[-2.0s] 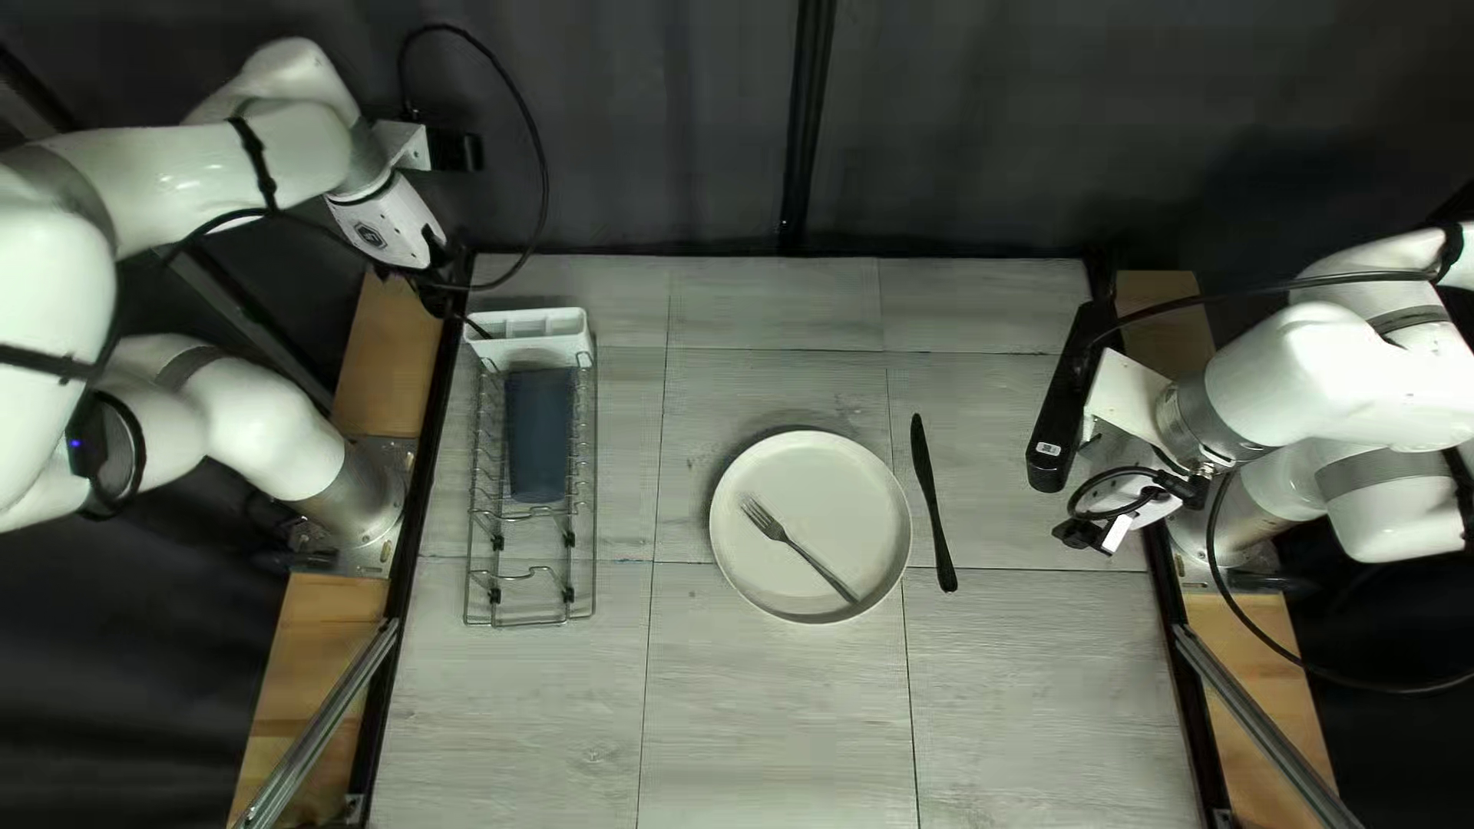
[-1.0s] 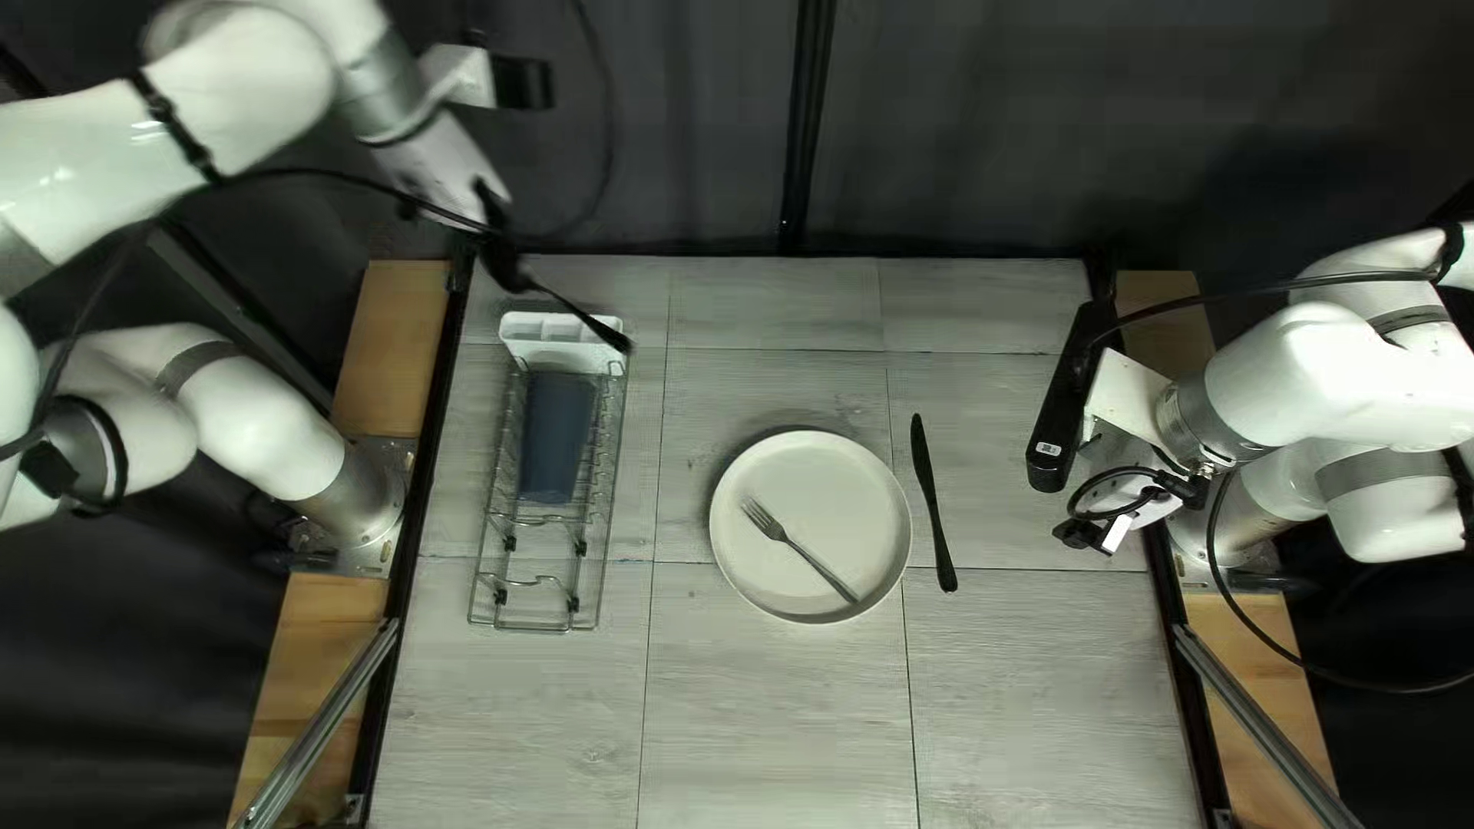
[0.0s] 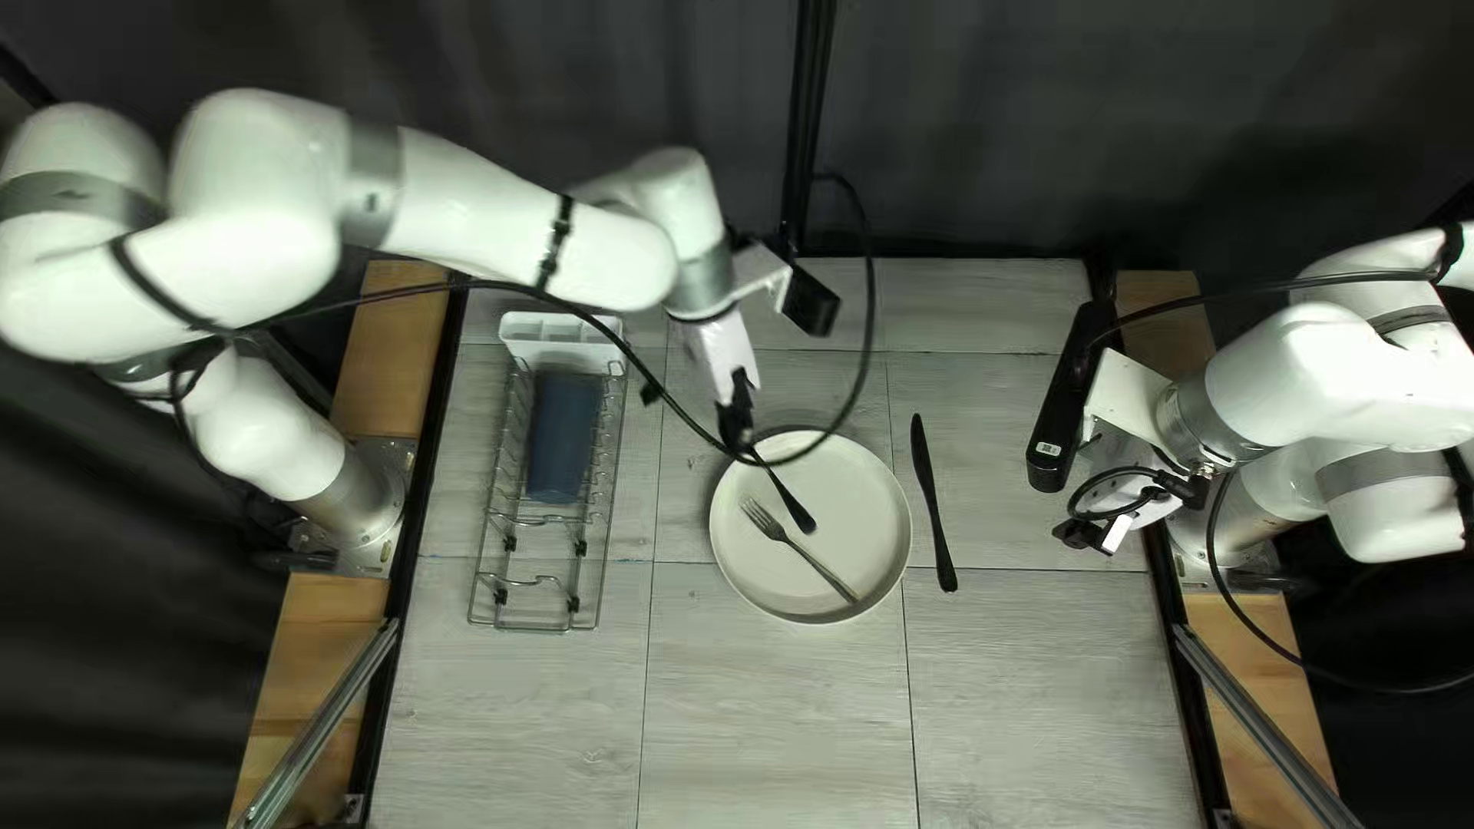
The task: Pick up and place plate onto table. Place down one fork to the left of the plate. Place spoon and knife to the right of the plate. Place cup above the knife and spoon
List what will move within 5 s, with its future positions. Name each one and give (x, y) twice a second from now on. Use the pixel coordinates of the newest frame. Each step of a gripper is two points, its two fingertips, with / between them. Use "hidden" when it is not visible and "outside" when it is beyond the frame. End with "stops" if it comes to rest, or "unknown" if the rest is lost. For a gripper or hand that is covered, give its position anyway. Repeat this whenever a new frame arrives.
black spoon: (769, 472) (804, 498) (812, 502) (808, 513) stops
robot's left gripper: (739, 421)/(739, 421) (779, 444)/(779, 444) (769, 420)/(799, 460) (745, 397)/(774, 436) (675, 355)/(703, 400) (666, 359)/(701, 400) (611, 299)/(656, 340) (508, 218)/(540, 272) stops
robot's right gripper: (1069, 530)/(1093, 454) (1069, 530)/(1093, 454) (1069, 530)/(1093, 454) (1069, 530)/(1093, 454) (1069, 530)/(1093, 454) (1069, 530)/(1093, 454) (1069, 530)/(1093, 454) (1069, 530)/(1093, 454) (1069, 531)/(1093, 454) (935, 521)/(976, 453) (835, 520)/(879, 462)

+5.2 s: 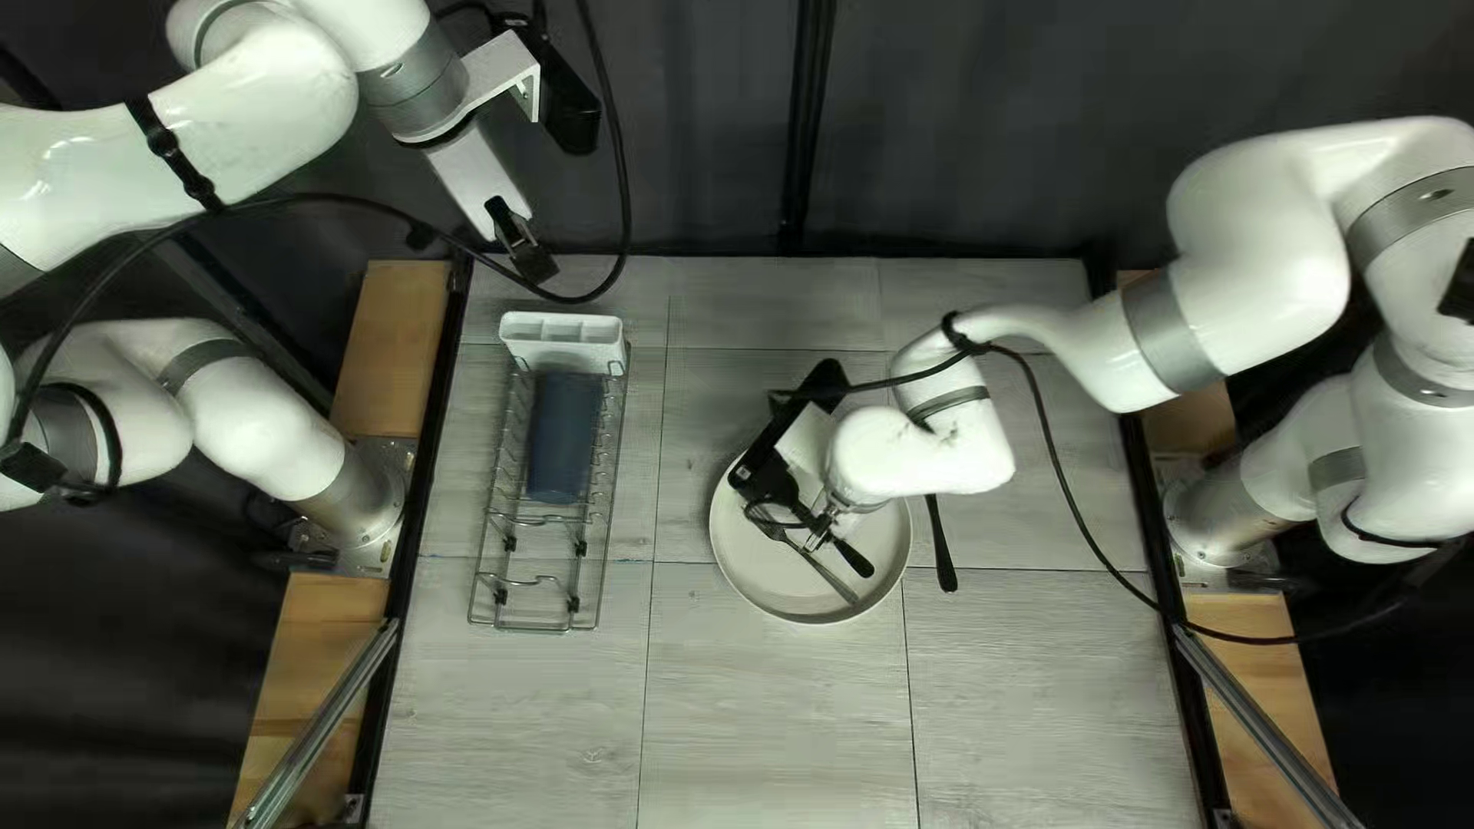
black spoon: (808, 513) (813, 513) (817, 512) (851, 515) (901, 520) (963, 525) (982, 522) (981, 516) (973, 512) stops
robot's right gripper: (823, 530)/(867, 472) (814, 540)/(851, 490) (825, 516)/(825, 516) (849, 518)/(849, 518) (898, 516)/(898, 516) (973, 532)/(973, 532) (992, 521)/(992, 521) (987, 519)/(987, 519) (951, 518)/(1024, 509) (913, 540)/(983, 509) (841, 568)/(900, 526)

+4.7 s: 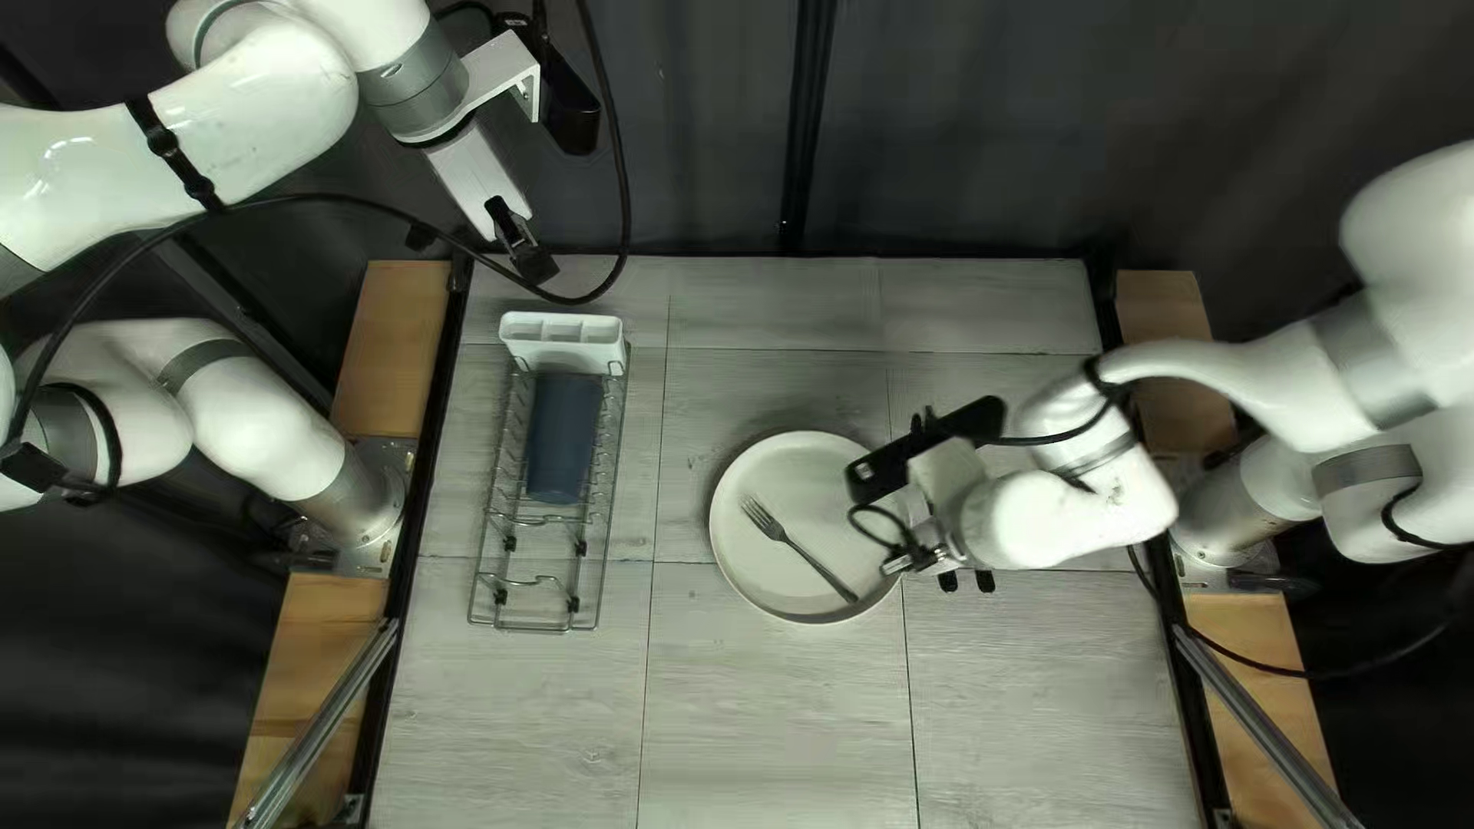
grey fork: (797, 548) (797, 548) (797, 548) (776, 546) (741, 543) (702, 532) (688, 520) stops
robot's right gripper: (899, 553)/(966, 517) (811, 577)/(866, 533) (805, 562)/(805, 562) (804, 560)/(804, 560) (756, 551)/(756, 551) (703, 544)/(703, 544) (688, 528)/(688, 528) (679, 527)/(699, 528) (657, 527)/(734, 523) (768, 572)/(838, 535) (926, 589)/(945, 513)

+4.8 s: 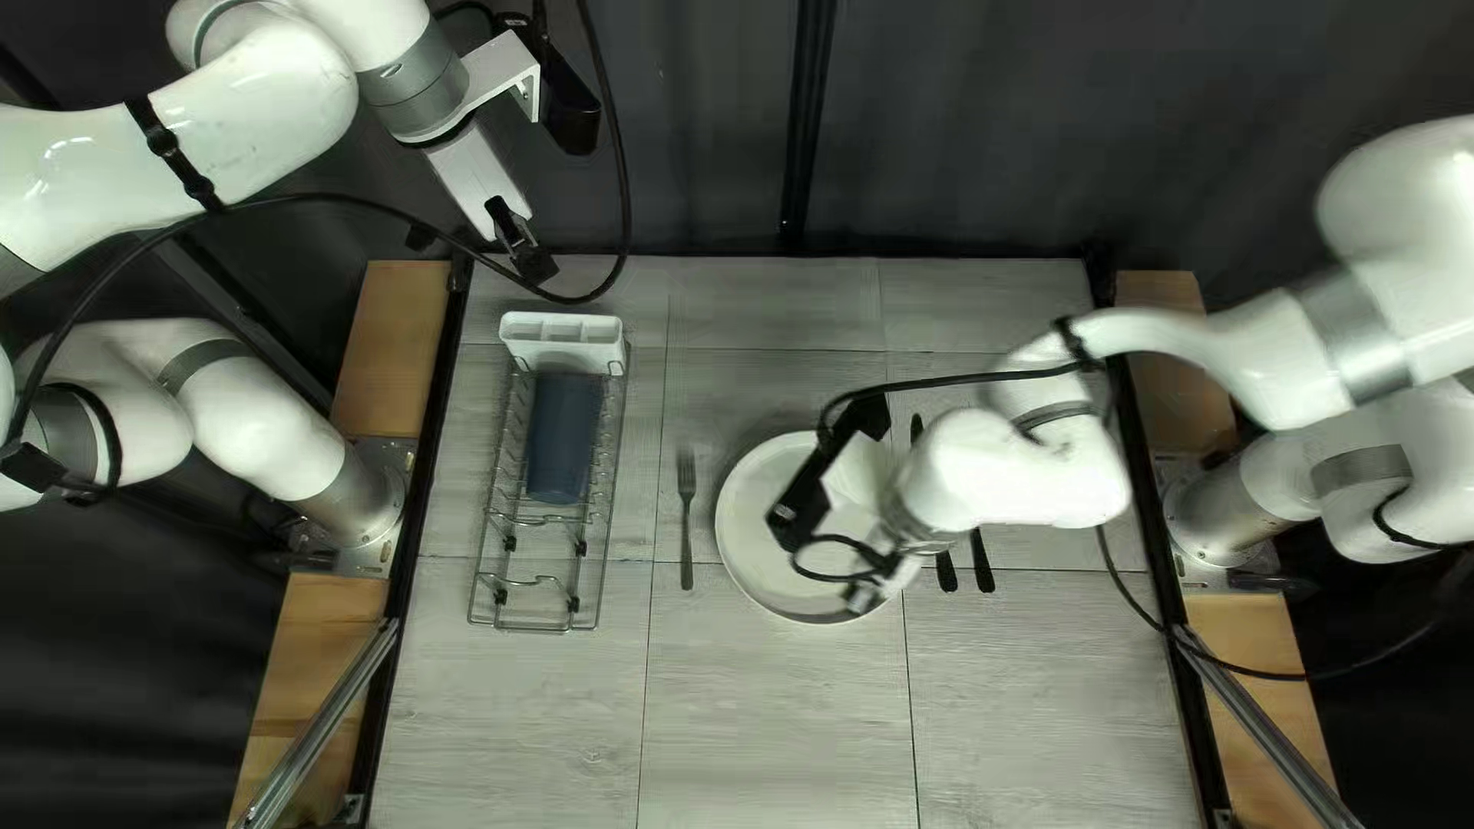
robot's left gripper: (507, 217)/(539, 271) (507, 217)/(539, 271) (507, 217)/(539, 271) (507, 217)/(539, 271) (508, 226)/(543, 279) (525, 312)/(581, 362) (529, 321)/(588, 364) (528, 359)/(593, 390) (531, 390)/(597, 413) (516, 407)/(584, 419) (523, 427)/(590, 436)
robot's right gripper: (855, 597)/(897, 531) (972, 574)/(986, 498) (972, 574)/(986, 498) (987, 565)/(999, 486) (1044, 491)/(1054, 407) stops

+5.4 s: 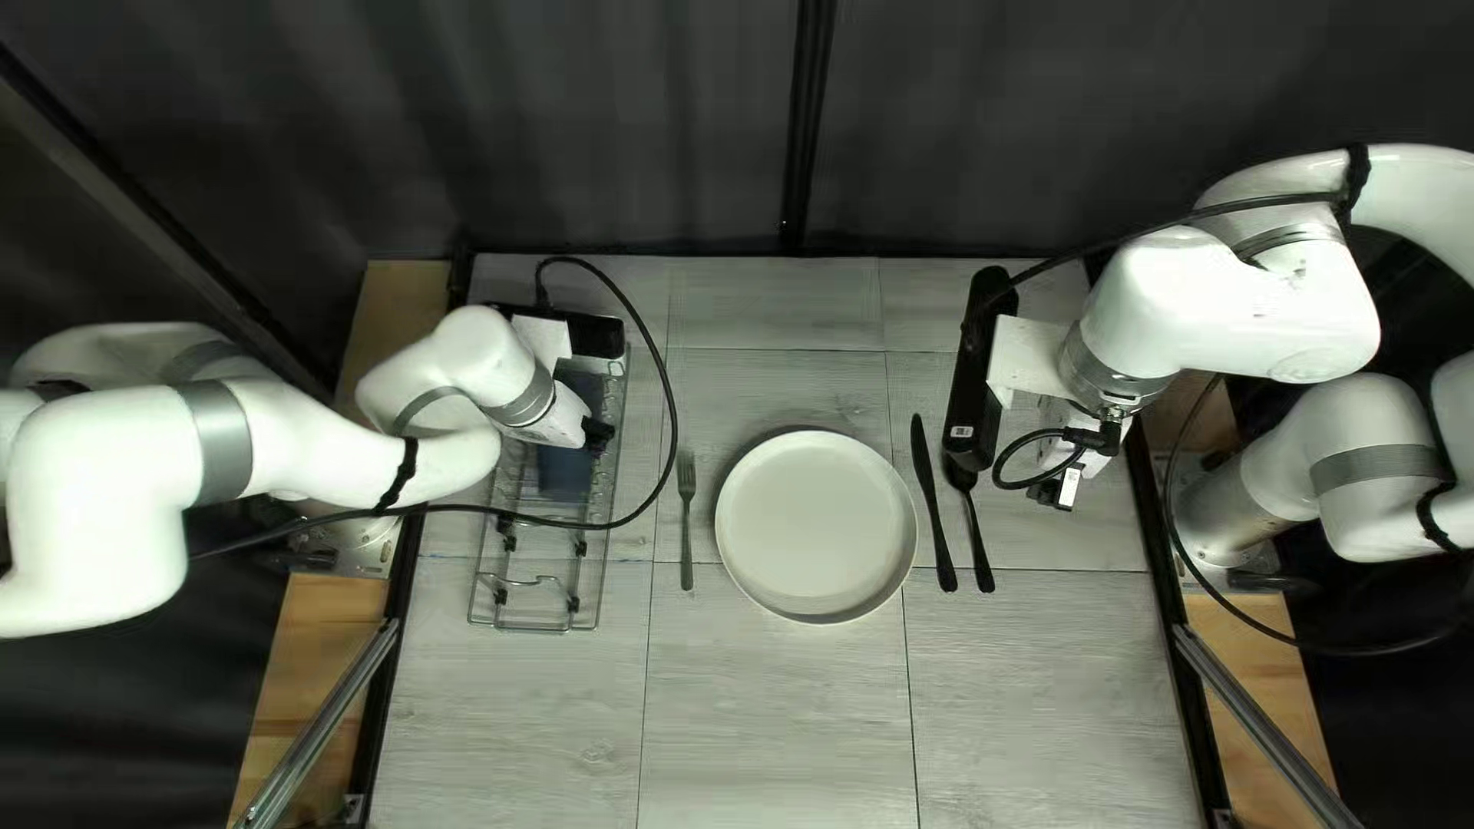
dark blue cup: (569, 433) (569, 422) (630, 443) (692, 465) (753, 486) (767, 498) (781, 511) (794, 521) (800, 524) (810, 528) (818, 531)
robot's left gripper: (536, 437)/(595, 447) (565, 433)/(565, 433) (633, 441)/(633, 441) (694, 473)/(694, 473) (749, 497)/(749, 497) (783, 517)/(783, 517) (759, 499)/(814, 541) (724, 454)/(778, 496) (713, 454)/(768, 494) (696, 447)/(752, 486) (647, 419)/(706, 462)

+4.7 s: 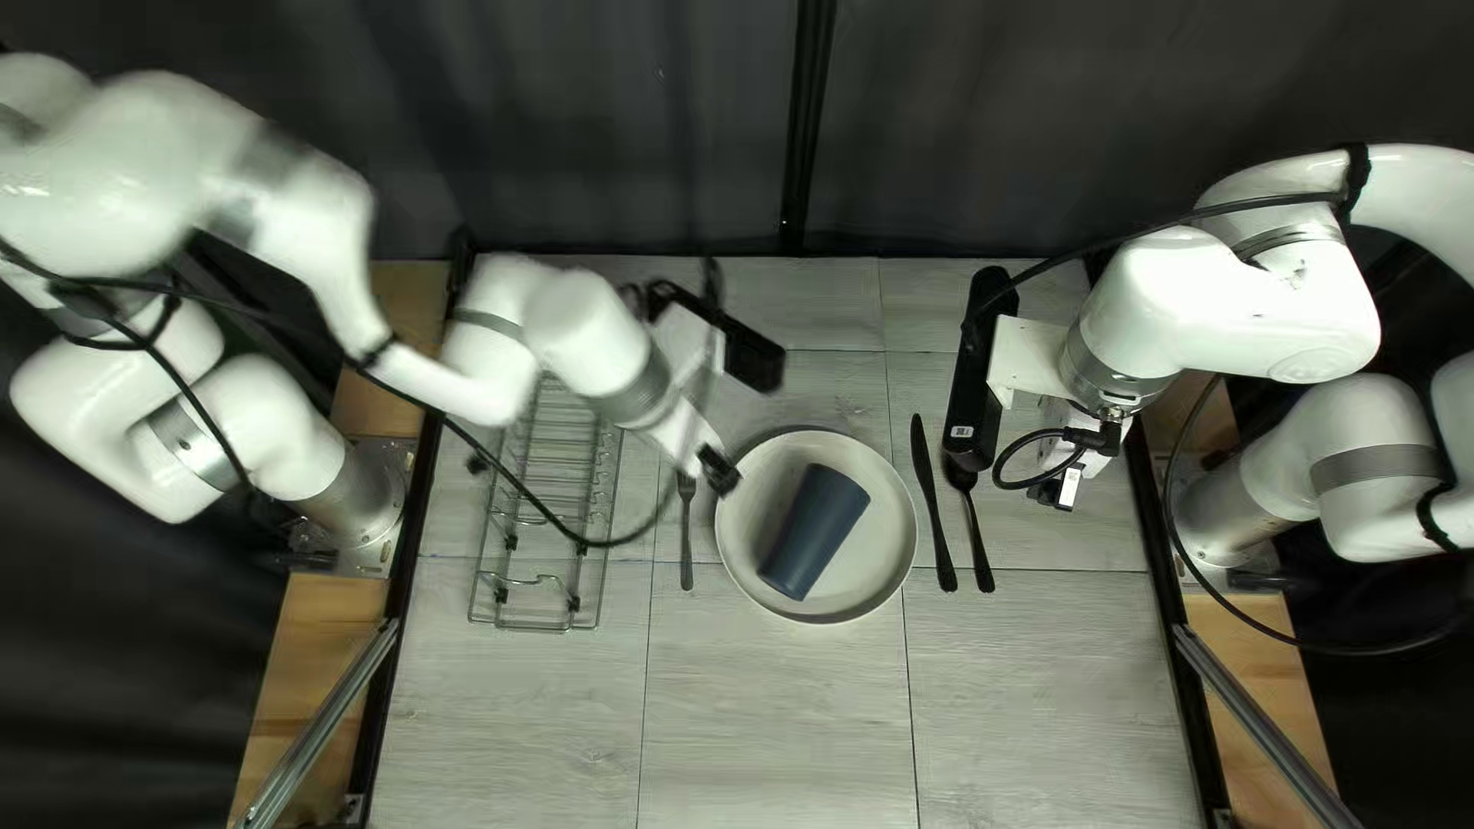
dark blue cup: (815, 530) (820, 532) (818, 532) (810, 528) (802, 524) (802, 524) (809, 527) (813, 530) (813, 530) (837, 502) (860, 475)
robot's left gripper: (669, 442)/(726, 485) (631, 405)/(685, 453) (554, 377)/(576, 448) (527, 360)/(543, 435) (508, 349)/(516, 430) stops
robot's right gripper: (1044, 491)/(1054, 407) (1044, 491)/(1054, 407) (1044, 491)/(1054, 407) (1044, 491)/(1054, 407) (1044, 491)/(1054, 407) (1016, 467)/(1024, 386) (934, 388)/(951, 337) (875, 443)/(897, 402) (849, 504)/(869, 460) (831, 524)/(835, 513) (853, 507)/(853, 507)

